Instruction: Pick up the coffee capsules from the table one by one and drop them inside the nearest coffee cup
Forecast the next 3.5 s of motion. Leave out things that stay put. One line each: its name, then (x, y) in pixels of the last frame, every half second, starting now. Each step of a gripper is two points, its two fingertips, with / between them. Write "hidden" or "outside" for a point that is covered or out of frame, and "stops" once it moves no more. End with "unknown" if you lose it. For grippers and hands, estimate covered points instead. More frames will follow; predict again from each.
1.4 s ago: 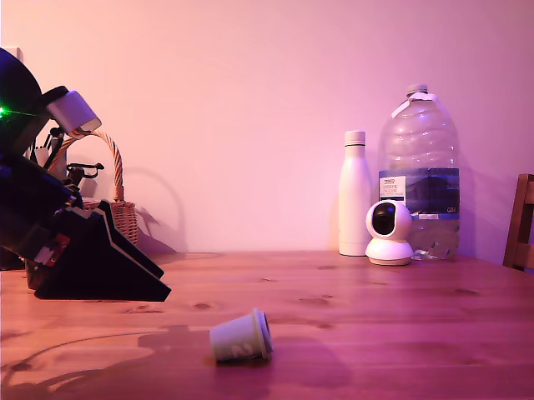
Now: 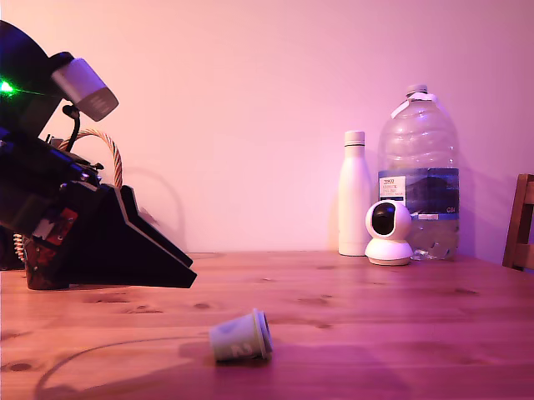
pale coffee capsule: (242, 338) (244, 337) (247, 336) (249, 335) (249, 336) (251, 337) (249, 293) (203, 199)
gripper: (189, 265)/(193, 276) (200, 286)/(204, 301) (219, 323)/(225, 342) (240, 320)/(249, 338) (246, 339)/(253, 354) (247, 345)/(251, 354) (246, 309)/(251, 316) (192, 209)/(200, 210)

